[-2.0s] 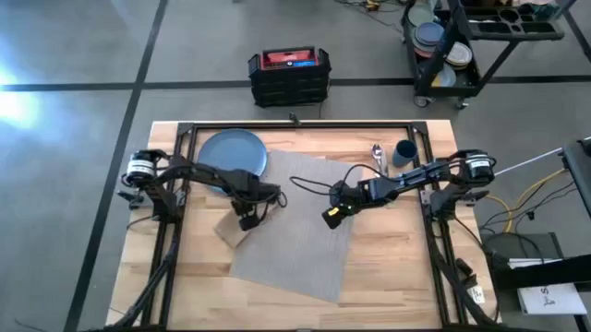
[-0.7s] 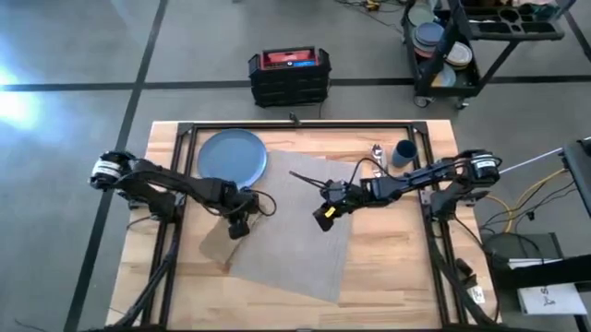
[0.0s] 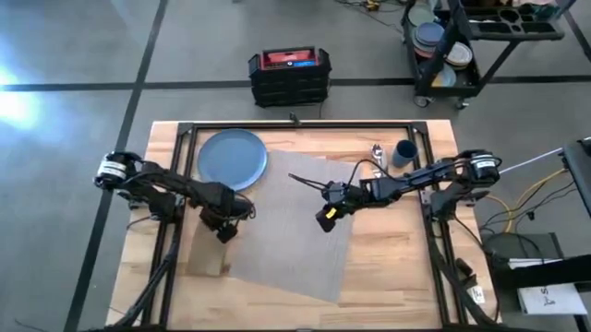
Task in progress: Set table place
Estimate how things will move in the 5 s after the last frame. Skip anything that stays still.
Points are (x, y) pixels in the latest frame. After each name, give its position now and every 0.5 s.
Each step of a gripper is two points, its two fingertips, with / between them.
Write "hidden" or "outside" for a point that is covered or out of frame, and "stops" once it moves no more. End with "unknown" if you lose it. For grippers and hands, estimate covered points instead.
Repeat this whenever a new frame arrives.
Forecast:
left gripper: (223, 237)/(224, 235) (222, 239)/(224, 235) (220, 242)/(230, 231) (223, 241)/(236, 229) (238, 224)/(252, 214) (240, 166)/(256, 159) (225, 150)/(241, 145) (226, 148)/(242, 143) (248, 156)/(262, 146) (249, 180)/(261, 169) (251, 180)/(263, 169)
right gripper: (338, 217)/(330, 207) (339, 218)/(331, 207) (339, 218)/(331, 208) (340, 219)/(331, 209) (348, 212)/(339, 202) (377, 173)/(365, 164) (383, 164)/(370, 155) (376, 165)/(363, 156) (368, 170)/(356, 159) (381, 184)/(373, 172) (383, 184)/(376, 172)

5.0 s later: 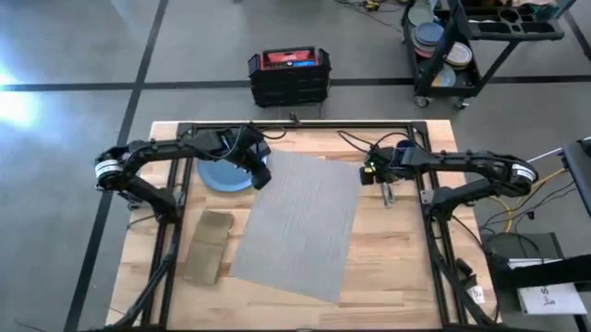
silver fork: (383, 184) (383, 184) (382, 184) (376, 184) (375, 184) (374, 184) (373, 185) stops
right gripper: (383, 184)/(376, 172) (385, 186)/(378, 176) (385, 186)/(378, 177) (380, 184)/(373, 177) (378, 184)/(371, 178) (377, 184)/(367, 177) (377, 183)/(367, 176) (377, 184)/(367, 178) stops

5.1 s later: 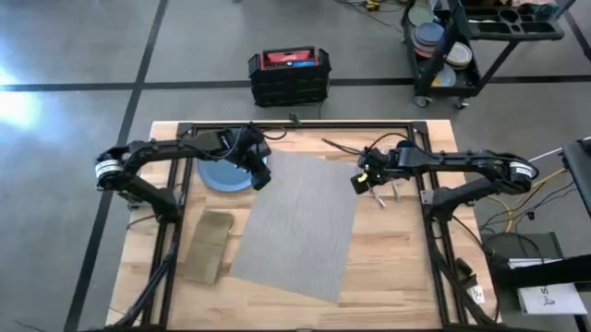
silver fork: (369, 187) (369, 187) (369, 188) (368, 188) (358, 186) (345, 192) (343, 190) (344, 186) (344, 183) (341, 179) (338, 179)
left gripper: (251, 180)/(263, 169) (251, 180)/(263, 169) (251, 181)/(263, 170) (252, 181)/(264, 170) (258, 178)/(268, 170) (276, 169)/(281, 165) (278, 169)/(282, 166) (277, 171)/(281, 169) stops
right gripper: (374, 185)/(363, 181) (374, 188)/(363, 184) (372, 188)/(363, 186) (367, 187)/(363, 185) (359, 187)/(356, 185) (347, 192)/(343, 190) (344, 190)/(341, 188) (344, 187)/(341, 184) (344, 183)/(341, 180) (342, 180)/(338, 177) (340, 180)/(336, 177)

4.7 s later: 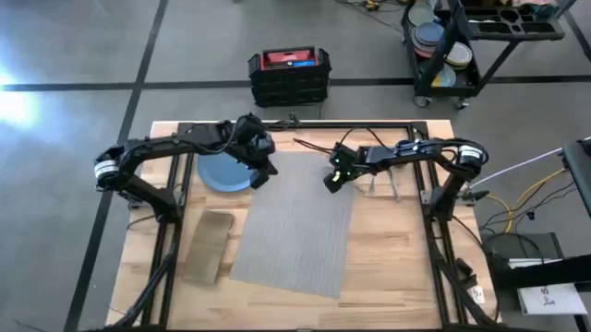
silver fork: (340, 178) (337, 180) (316, 199) (273, 207) (272, 205) (280, 195) (285, 188) (282, 193) (262, 211) (254, 223) (256, 224)
left gripper: (274, 174)/(278, 172) (276, 173)/(280, 172) (290, 160)/(293, 158) (287, 172)/(290, 170) (280, 167)/(283, 164) (260, 160)/(263, 157) (252, 158)/(255, 156) (267, 162)/(270, 158) (283, 161)/(286, 158) (274, 177)/(278, 172) (258, 189)/(264, 184)
right gripper: (341, 179)/(337, 176) (339, 181)/(335, 178) (319, 200)/(316, 197) (278, 208)/(274, 206) (274, 206)/(271, 203) (282, 196)/(278, 193) (286, 188)/(282, 186) (282, 194)/(279, 192) (264, 212)/(261, 209) (257, 224)/(254, 221) (258, 225)/(255, 223)

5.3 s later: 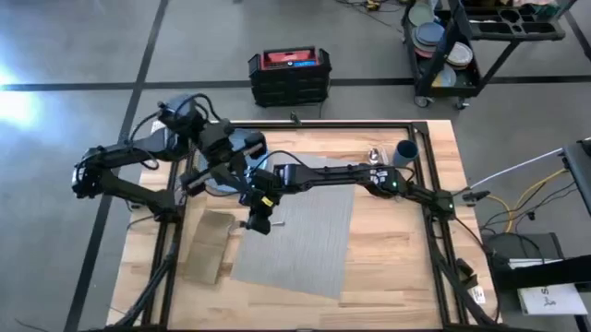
silver fork: (258, 224) (266, 232) (267, 231) (246, 262) (244, 267) stops
left gripper: (249, 195)/(256, 190) (260, 201)/(267, 196) (260, 201)/(267, 197) (261, 201)/(267, 197) (261, 201)/(267, 197) (264, 201)/(268, 198) (267, 199)/(271, 196) (264, 189)/(269, 185) (258, 208)/(263, 203) (240, 239)/(250, 232) (235, 261)/(251, 251)
right gripper: (260, 225)/(257, 222) (265, 233)/(262, 231) (267, 232)/(263, 229) (263, 231)/(248, 228) (261, 231)/(246, 227) (302, 186)/(286, 182) (319, 153)/(304, 147) (329, 174)/(316, 165) (327, 199)/(314, 189) (327, 212)/(314, 203) (336, 217)/(323, 208)

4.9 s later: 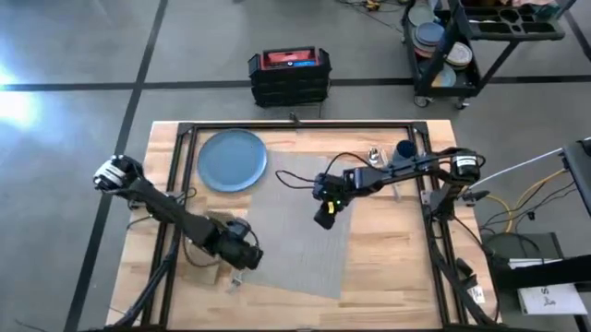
silver fork: (244, 267) (244, 267) (245, 268) (247, 270) (247, 272) (251, 280) stops
left gripper: (235, 260)/(249, 251) (238, 264)/(256, 251) (239, 266)/(258, 254) (244, 268)/(255, 258) (247, 269)/(254, 263) (247, 275)/(256, 267) (247, 283)/(258, 272) (246, 289)/(258, 275) (248, 288)/(258, 276) (252, 285)/(258, 278) (254, 283)/(258, 279)
right gripper: (335, 217)/(322, 207) (338, 218)/(325, 209) (339, 219)/(326, 209) (340, 219)/(327, 209) (341, 218)/(327, 209) (344, 213)/(330, 205) (347, 211)/(334, 203) stops

